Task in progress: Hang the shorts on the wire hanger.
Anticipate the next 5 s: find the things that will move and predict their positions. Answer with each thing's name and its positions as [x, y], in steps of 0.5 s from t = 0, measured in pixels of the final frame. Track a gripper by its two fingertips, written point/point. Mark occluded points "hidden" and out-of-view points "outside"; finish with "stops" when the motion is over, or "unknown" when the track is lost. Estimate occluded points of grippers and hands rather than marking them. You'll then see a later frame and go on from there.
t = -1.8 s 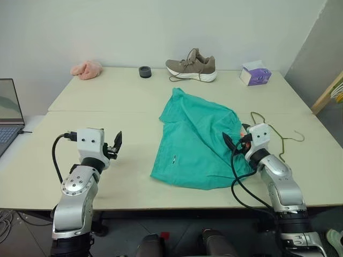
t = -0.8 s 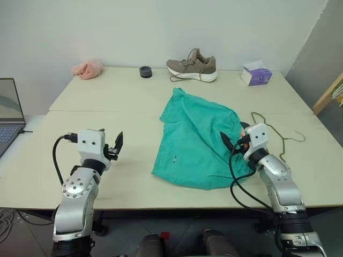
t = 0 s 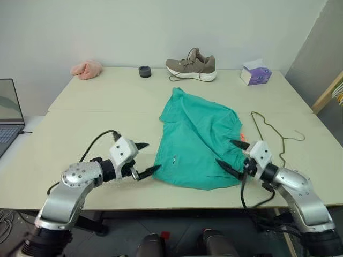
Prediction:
teal shorts: [197, 143] [196, 143] [195, 140] [193, 134] [190, 130] [183, 125] [172, 66] [163, 44] [165, 101] [165, 148] [165, 154]
green wire hanger: [275, 137] [271, 136] [267, 135] [264, 133] [264, 133] [263, 133] [259, 130] [253, 127] [260, 130] [264, 133] [264, 133]
left gripper: [150, 144]/[161, 165] [164, 156]/[168, 175] [171, 160]/[172, 173] [169, 148]/[170, 153] [161, 147]/[162, 151] [149, 178]/[151, 181] outside [121, 26]/[121, 30] [126, 119]/[127, 122] [129, 195]/[131, 199] [135, 197]/[134, 220]
right gripper: [215, 159]/[230, 141] [218, 179]/[228, 156] [223, 186]/[230, 161] [228, 175]/[231, 155] [228, 165]/[229, 155] [233, 148]/[235, 142] [220, 66]/[222, 63] [213, 44]/[214, 40] [212, 114]/[213, 110] [212, 173]/[212, 167] [209, 185]/[205, 165]

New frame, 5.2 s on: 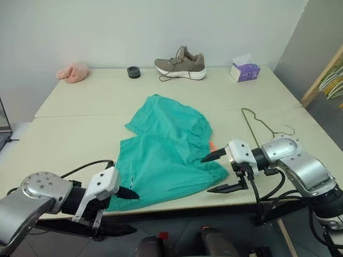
teal shorts: [165, 155] [163, 155] [156, 159] [155, 159] [156, 159] [155, 160] [153, 160] stops
green wire hanger: [265, 133] [270, 135] [260, 133] [256, 133] [254, 129] [247, 114] [233, 102] [202, 106] [193, 111] [191, 111] [189, 119]
left gripper: [140, 198]/[137, 230] [146, 133]/[156, 156] [164, 127]/[171, 153] [168, 127]/[173, 152] [165, 120]/[171, 144] [159, 105]/[169, 125] [158, 98]/[170, 115] [166, 114]/[172, 133] [170, 128]/[172, 137] [170, 137]/[171, 139] [163, 138]/[164, 141]
right gripper: [207, 191]/[200, 162] [227, 134]/[242, 121] [254, 140]/[268, 130] [256, 139]/[263, 131] [258, 133]/[260, 131] [256, 114]/[258, 111] [246, 99]/[247, 96] [216, 100]/[217, 97] [207, 104]/[208, 101] [205, 113]/[208, 102] [220, 126]/[232, 100]

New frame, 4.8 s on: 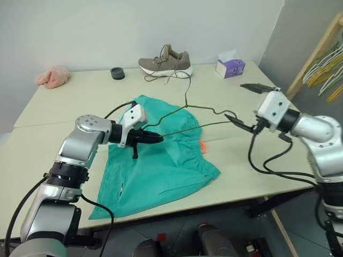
green wire hanger: [186, 114] [193, 127] [192, 131] [195, 132] [211, 132] [241, 143] [238, 139] [238, 140] [242, 142] [236, 144] [226, 144]
left gripper: [162, 137]/[164, 140] [163, 140]/[164, 143] [162, 140]/[163, 143] [158, 128]/[162, 136] [137, 123]/[143, 135] [144, 147]/[150, 158] [138, 134]/[146, 144] [139, 128]/[147, 138] [143, 127]/[151, 138] [142, 124]/[151, 135] [140, 123]/[149, 133]
right gripper: [224, 114]/[240, 85] [214, 145]/[221, 123] [213, 145]/[214, 141] [216, 150]/[217, 146] [229, 154]/[231, 151] [257, 173]/[259, 170] [252, 169]/[254, 167] [249, 170]/[251, 167] [248, 173]/[250, 171] [241, 175]/[243, 173] [232, 175]/[233, 173]

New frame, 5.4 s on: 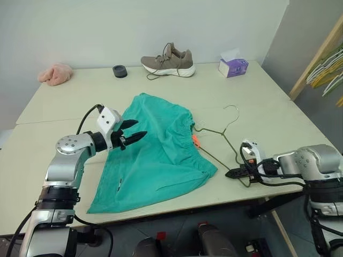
teal shorts: [150, 157] [146, 150] [137, 150] [133, 150] [131, 151] [130, 152] [130, 154] [131, 153] [130, 152] [130, 151] [142, 150]
green wire hanger: [219, 143] [204, 131] [187, 125] [179, 129] [173, 135] [172, 130] [171, 131] [169, 125] [167, 111] stops
left gripper: [139, 122]/[147, 132] [137, 120]/[146, 130] [126, 99]/[142, 115] [132, 104]/[143, 123] [143, 116]/[146, 138] [143, 129]/[145, 140] [142, 138]/[143, 141] [140, 138]/[141, 140] [139, 131]/[140, 133] [138, 127]/[139, 129] [138, 134]/[139, 136]
right gripper: [225, 175]/[226, 173] [204, 160]/[205, 157] [196, 153]/[198, 151] [195, 149]/[196, 146] [194, 146]/[195, 143] [193, 144]/[195, 141] [200, 146]/[202, 137] [209, 155]/[211, 137] [184, 164]/[185, 161] [181, 160]/[183, 157] [196, 143]/[198, 140]

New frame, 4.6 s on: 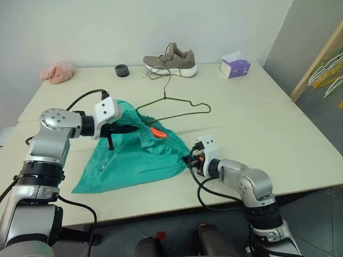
teal shorts: [130, 150] [145, 150] [147, 152] [149, 152] [153, 153] [158, 151] [163, 148] [163, 148] [167, 149] [177, 153] [183, 155]
green wire hanger: [166, 106] [167, 109] [165, 118] [164, 120] [163, 124] [163, 131] [163, 139] [168, 135] [177, 134] [189, 137] [196, 139]
left gripper: [138, 126]/[139, 128] [138, 135]/[139, 138] [132, 142]/[133, 145] [132, 141]/[133, 143] [131, 143]/[132, 145] [129, 142]/[130, 145] [125, 139]/[126, 142] [130, 141]/[131, 144] [141, 144]/[142, 146] [152, 147]/[153, 149] [157, 149]/[158, 152]
right gripper: [182, 159]/[183, 156] [200, 139]/[202, 136] [204, 137]/[205, 134] [205, 141]/[207, 139] [208, 144]/[210, 141] [213, 146]/[215, 143] [218, 148]/[219, 144] [202, 144]/[207, 130] [210, 150]/[217, 127] [218, 157]/[225, 134] [215, 157]/[219, 145]

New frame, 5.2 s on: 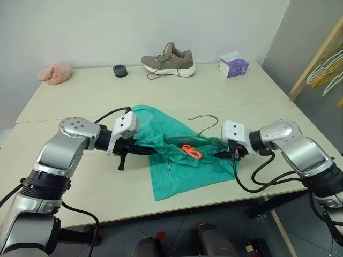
teal shorts: [184, 155] [183, 155] [189, 154] [226, 151] [300, 171] [335, 156] [338, 151] [338, 147] stops
green wire hanger: [197, 140] [195, 138] [196, 134] [245, 128] [340, 147] hidden hidden hidden hidden hidden hidden
left gripper: [157, 150]/[158, 153] [158, 147]/[160, 151] [125, 109]/[136, 124] [163, 128]/[169, 146] [212, 114]/[219, 134] [236, 92]/[248, 114] [253, 86]/[265, 110] [269, 80]/[280, 106] [276, 77]/[288, 105] stops
right gripper: [214, 155]/[216, 150] [215, 153]/[217, 150] [219, 152]/[221, 149] [258, 155]/[260, 153] outside outside outside outside outside outside outside

